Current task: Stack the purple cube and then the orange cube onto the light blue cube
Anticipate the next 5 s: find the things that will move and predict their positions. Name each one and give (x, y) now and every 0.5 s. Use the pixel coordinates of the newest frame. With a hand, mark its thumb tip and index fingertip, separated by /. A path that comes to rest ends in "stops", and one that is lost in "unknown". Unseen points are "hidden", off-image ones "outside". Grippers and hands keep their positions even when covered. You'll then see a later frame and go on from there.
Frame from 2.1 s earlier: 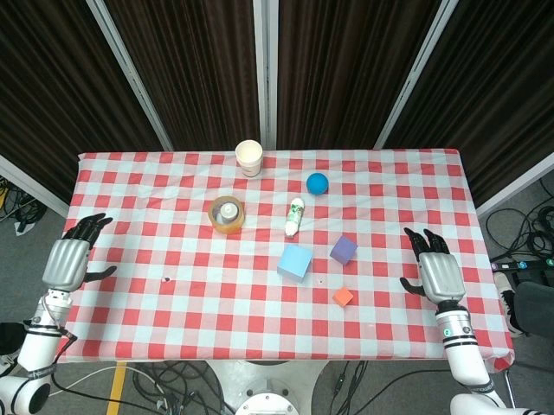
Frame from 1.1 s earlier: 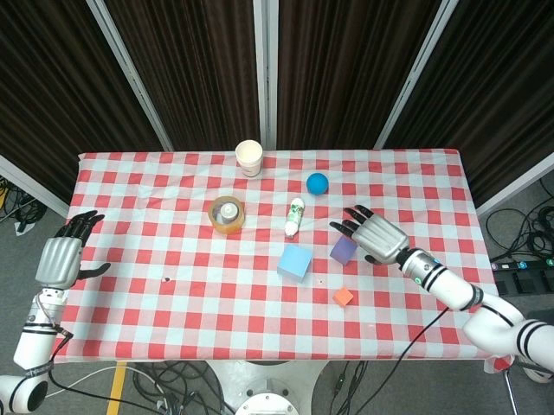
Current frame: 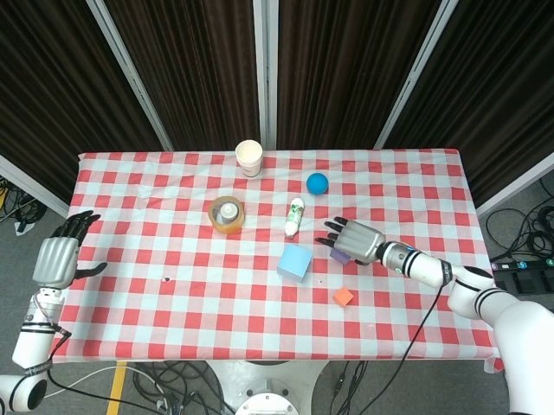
purple cube: (344, 250) (345, 250) (336, 243) (314, 244) (301, 253) (297, 256) stops
left robot hand: (106, 264)/(100, 215) (106, 264)/(100, 216) (105, 263)/(99, 215) (104, 262)/(96, 214) (101, 262)/(93, 214) (99, 261)/(91, 214) (98, 261)/(89, 214) (98, 261)/(88, 214) (99, 260)/(88, 213) (100, 260)/(90, 213) (104, 261)/(95, 213)
right robot hand: (352, 260)/(315, 239) (351, 259)/(313, 235) (342, 250)/(304, 229) (322, 251)/(281, 235) (310, 258)/(267, 246) (307, 261)/(265, 250) (307, 261)/(264, 253) (308, 261)/(262, 252) (311, 256)/(259, 243) (329, 259)/(278, 235) (366, 289)/(325, 255)

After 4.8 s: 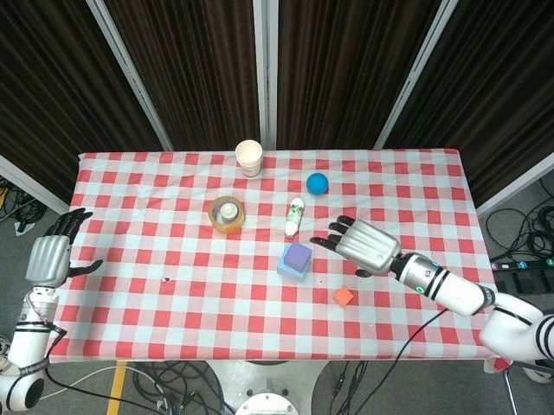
orange cube: (343, 297) (343, 297) (343, 297) (343, 297) (343, 297) (343, 296) (347, 286) (333, 255) (307, 246) (298, 247) (298, 251)
right robot hand: (356, 273)/(310, 239) (373, 306)/(337, 272) (360, 307)/(328, 280) (353, 307)/(323, 284) (348, 306)/(320, 285) (346, 304)/(320, 285) (351, 294)/(327, 275) (338, 264)/(310, 248) (314, 252)/(283, 241) (304, 252)/(274, 240) (303, 256)/(274, 244)

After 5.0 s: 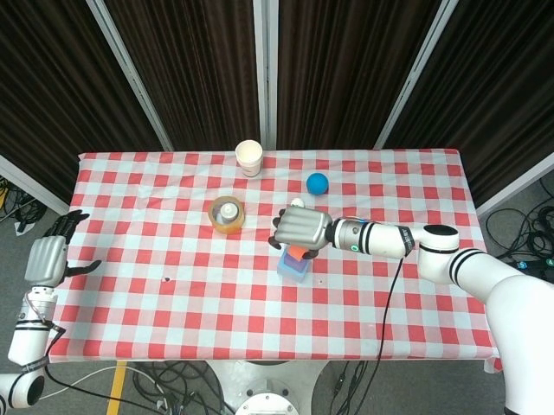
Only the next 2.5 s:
right robot hand: (303, 256)/(274, 244) (306, 256)/(275, 246) (303, 257)/(273, 246) (304, 256)/(271, 245) (321, 247)/(276, 227) (353, 220)/(317, 176)

